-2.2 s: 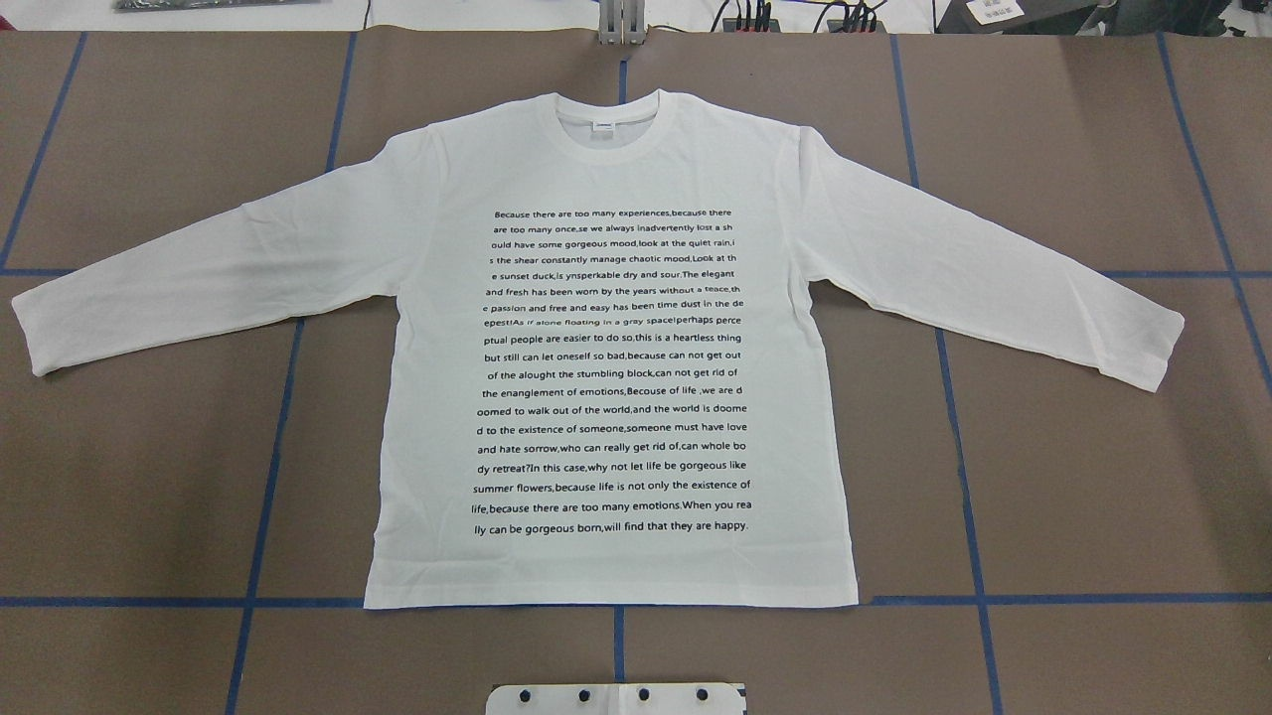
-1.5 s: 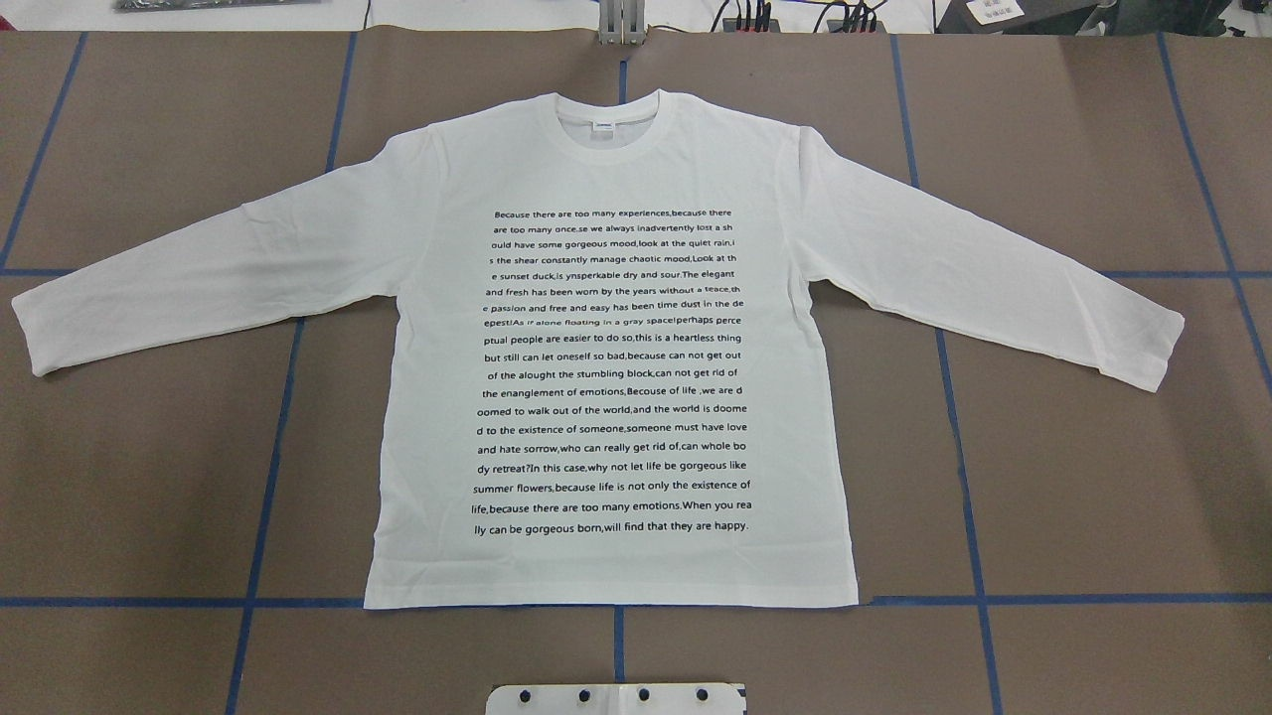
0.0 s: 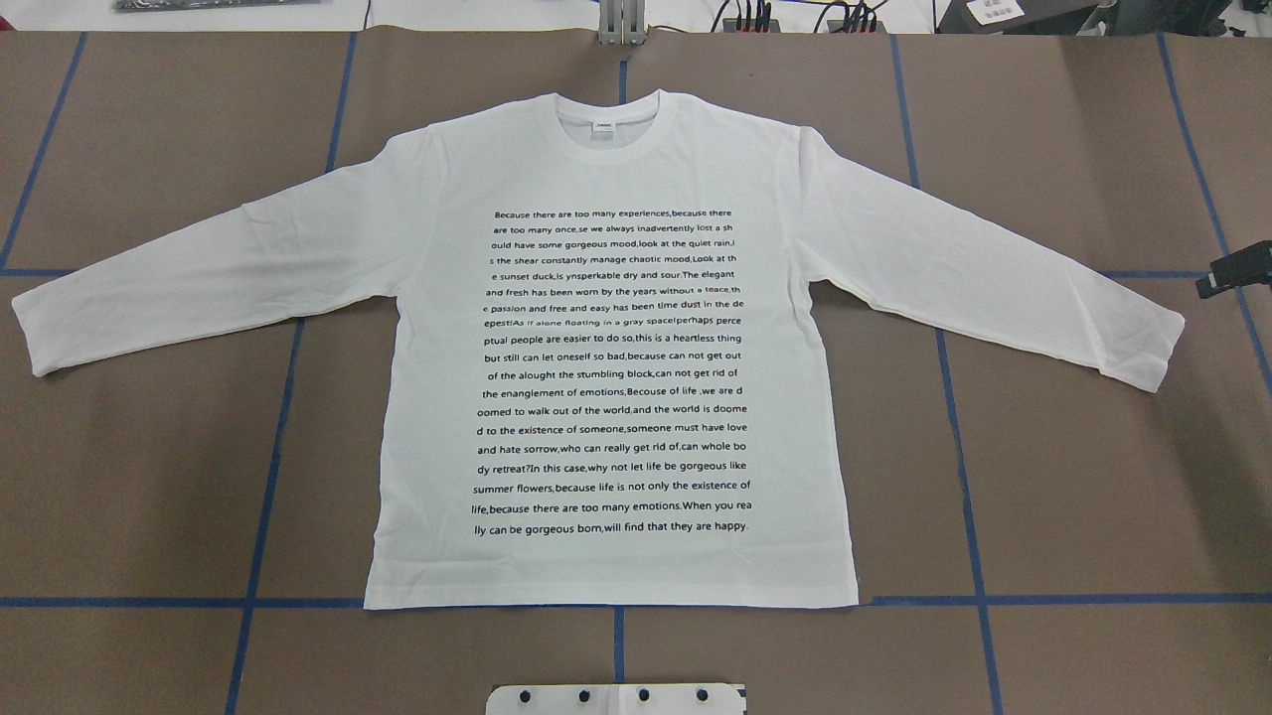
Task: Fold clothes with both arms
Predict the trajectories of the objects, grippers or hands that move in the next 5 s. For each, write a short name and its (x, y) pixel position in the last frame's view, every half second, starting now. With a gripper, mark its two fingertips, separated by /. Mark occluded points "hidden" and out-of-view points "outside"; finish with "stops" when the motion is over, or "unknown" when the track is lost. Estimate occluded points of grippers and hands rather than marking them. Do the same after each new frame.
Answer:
white long-sleeved shirt: (602, 344) (602, 344) (602, 344) (602, 344) (602, 344) (602, 344) (600, 343) (589, 342) (571, 344) (554, 348) (553, 348)
robot's right gripper: (1202, 291)/(1269, 288) (1138, 318)/(1204, 313) (1143, 333)/(1210, 330) (1145, 336)/(1206, 334) (1143, 336)/(1186, 334) (1147, 336)/(1156, 335) (1123, 310)/(1124, 310) (1022, 233)/(1023, 233) (846, 171)/(847, 171) (660, 124)/(661, 125) (521, 148)/(523, 148)

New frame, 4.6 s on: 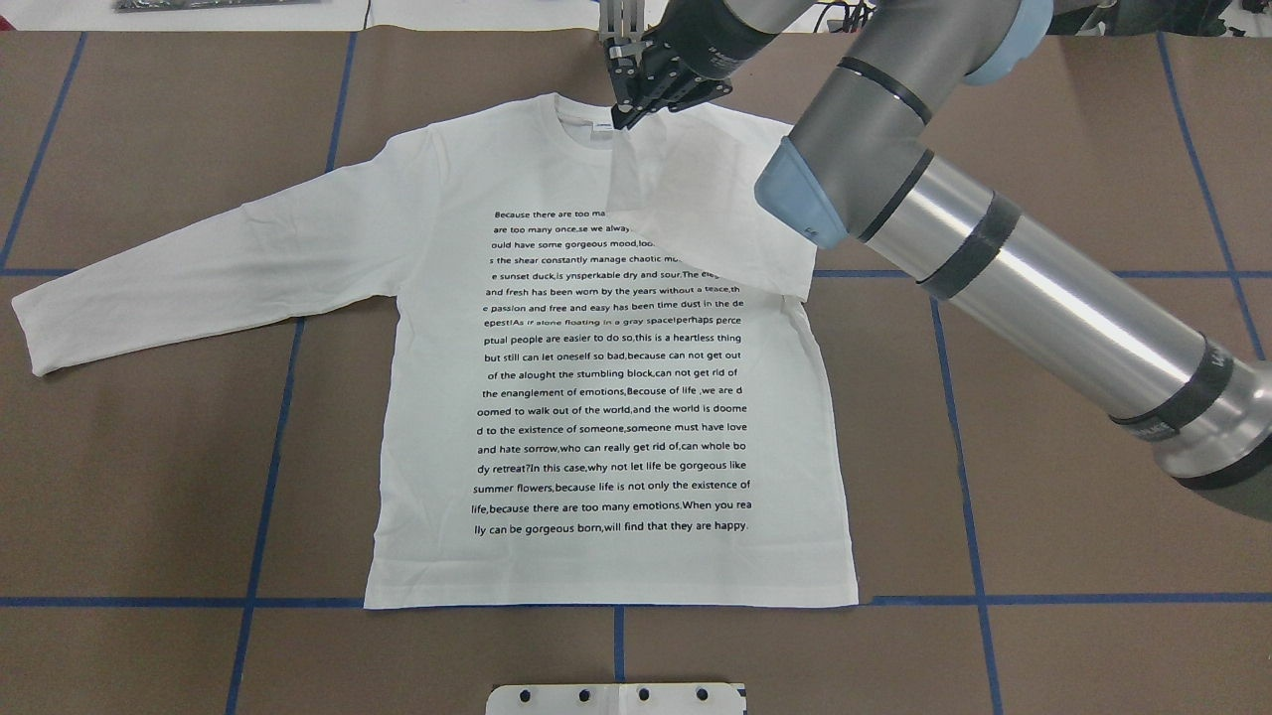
robot's left gripper: outside outside outside outside outside outside outside/(0, 260) outside/(43, 308) outside/(47, 325) outside/(54, 333) outside/(55, 334)
robot's right gripper: (616, 123)/(617, 123) (504, 161)/(506, 161) (485, 214)/(487, 214) (438, 265)/(446, 264) (394, 280)/(454, 274) (490, 256)/(567, 256) (684, 215)/(762, 212) (855, 183)/(932, 178) (930, 170)/(1006, 165) stops

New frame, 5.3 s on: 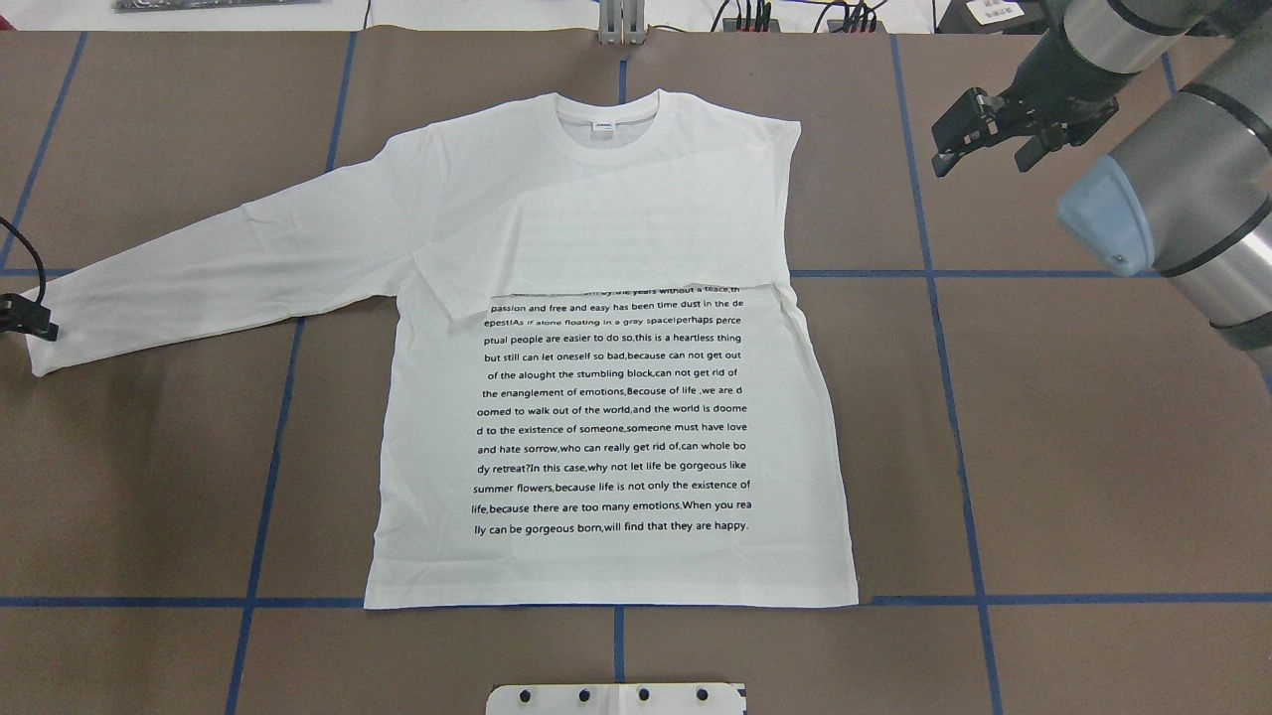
white long-sleeved shirt: (553, 350) (553, 350) (553, 350) (554, 350) (561, 350) (572, 350) (597, 356) (606, 362) stops
robot's left gripper: outside/(55, 335) (8, 336)/(61, 337) (31, 334)/(55, 335) (58, 319)/(60, 319) (92, 275)/(94, 275) (212, 160)/(214, 160) (417, 90)/(420, 90) (539, 69)/(541, 68) (619, 95)/(622, 94) (671, 148)/(673, 147) (716, 215)/(718, 213)
robot's right gripper: (938, 171)/(1013, 166) (937, 171)/(1013, 166) (939, 171)/(1015, 166) (947, 170)/(1024, 166) (994, 190)/(1071, 186) (1064, 230)/(1140, 222) (1104, 259)/(1179, 248) (1108, 263)/(1183, 253) stops

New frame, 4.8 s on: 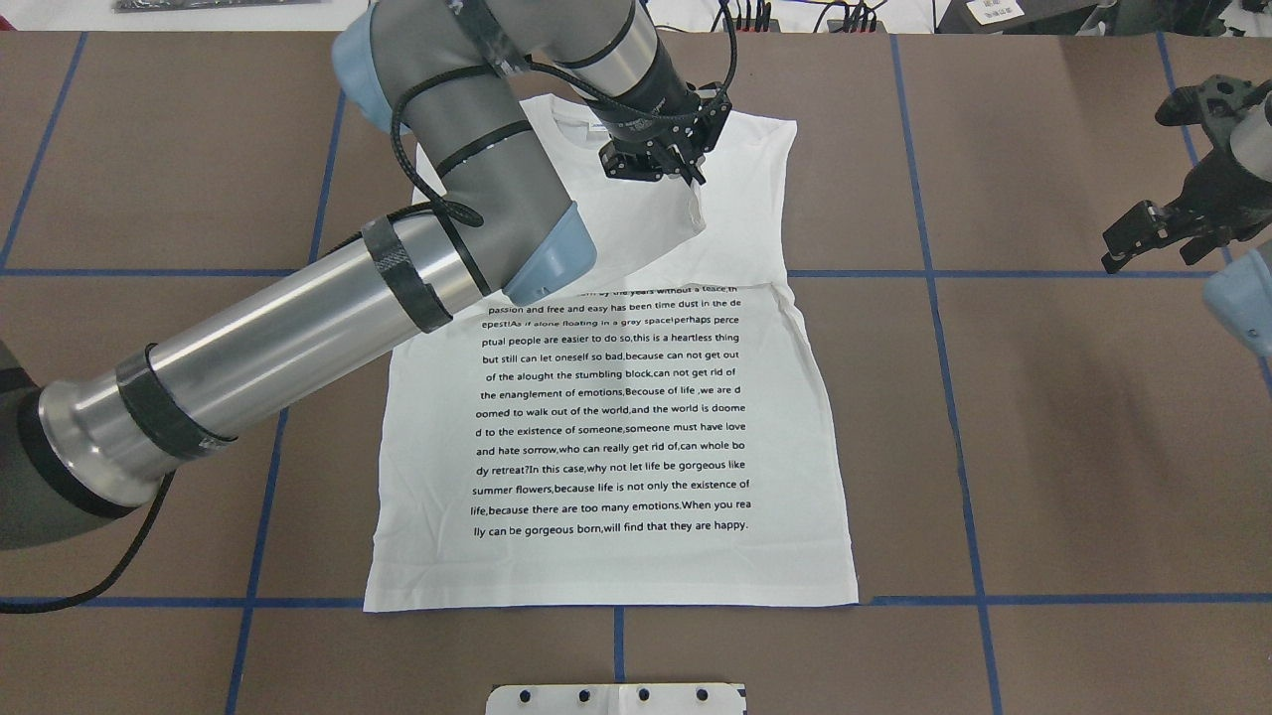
robot's left gripper: (696, 182)/(698, 181) (737, 241)/(742, 238) (712, 261)/(782, 231) (644, 278)/(716, 255) (502, 322)/(579, 311) (398, 356)/(478, 353) (359, 371)/(442, 370) stops
robot's right gripper: (1108, 268)/(1181, 260) (1108, 271)/(1180, 262) (1103, 267)/(1174, 258) (1049, 264)/(1119, 259) (990, 318)/(1062, 315) (897, 421)/(975, 422) (842, 526)/(920, 523) (821, 574)/(894, 567) (818, 591)/(880, 584) (821, 601)/(871, 595) (838, 601)/(846, 600)

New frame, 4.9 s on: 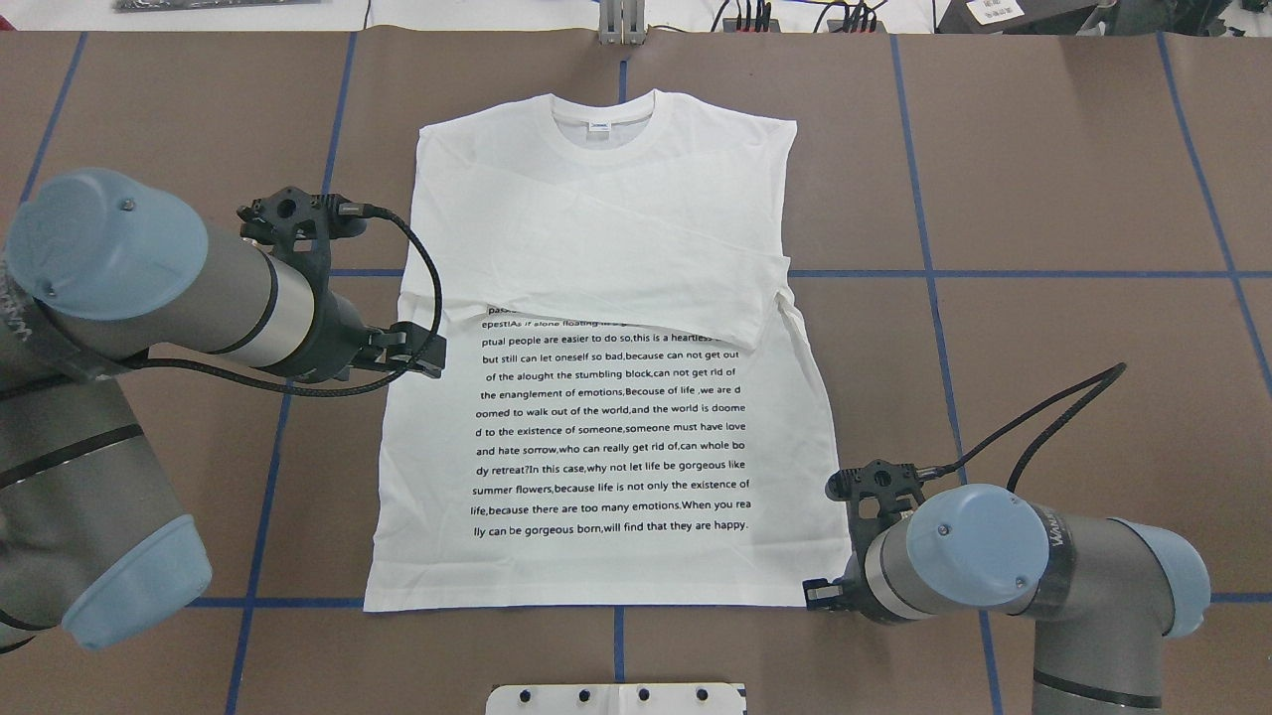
robot's left gripper: (353, 369)/(436, 367) (348, 373)/(431, 371) (336, 437)/(418, 428) (328, 555)/(407, 539) (324, 590)/(402, 574) (345, 609)/(415, 594) (362, 612)/(419, 600) (359, 608)/(411, 596) (362, 604)/(405, 595) (381, 603)/(401, 599) (395, 595)/(397, 594)
robot's right gripper: (835, 602)/(852, 600) (834, 598)/(837, 598) (832, 584)/(834, 583) (832, 574)/(835, 574) (832, 572)/(834, 572) (832, 568)/(834, 568) (833, 566)/(835, 565) (834, 563)/(837, 563) (836, 561)/(838, 561) stops

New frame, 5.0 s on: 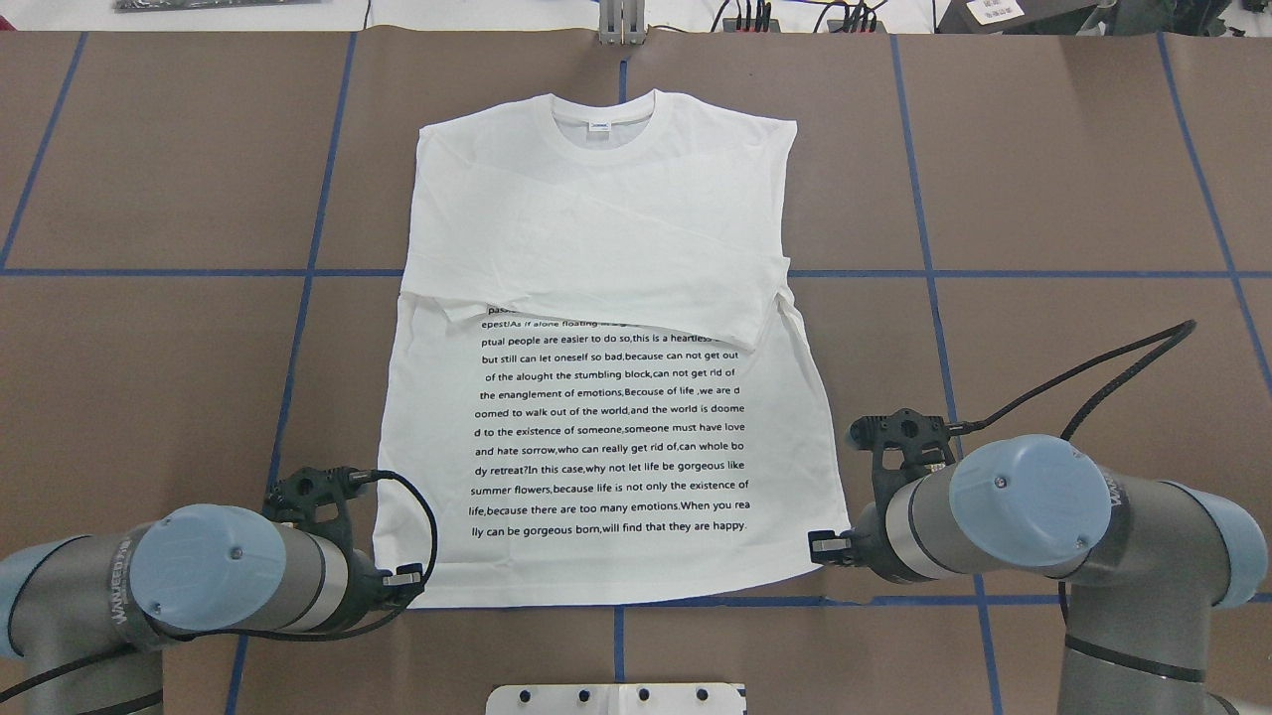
white long-sleeved shirt: (604, 362) (609, 383) (618, 440) (624, 481) (616, 434) (617, 379) (611, 352) (615, 333) (618, 328) (613, 325) (604, 320)
robot's left gripper: (394, 594)/(396, 594) (374, 603)/(376, 602) (347, 682)/(350, 682) outside (356, 619)/(358, 618) (361, 465)/(364, 464) (355, 330)/(358, 329) (376, 271)/(379, 271) (394, 260)/(396, 259) (395, 236)/(397, 236) (389, 223)/(391, 222)
robot's right gripper: (841, 551)/(843, 551) (874, 562)/(876, 563) (940, 643)/(942, 643) (964, 666)/(967, 667) (901, 547)/(903, 547) (891, 398)/(893, 399) (850, 283)/(852, 284) (829, 187)/(831, 188) (811, 163)/(813, 163) (812, 175)/(814, 176) (806, 191)/(808, 191)

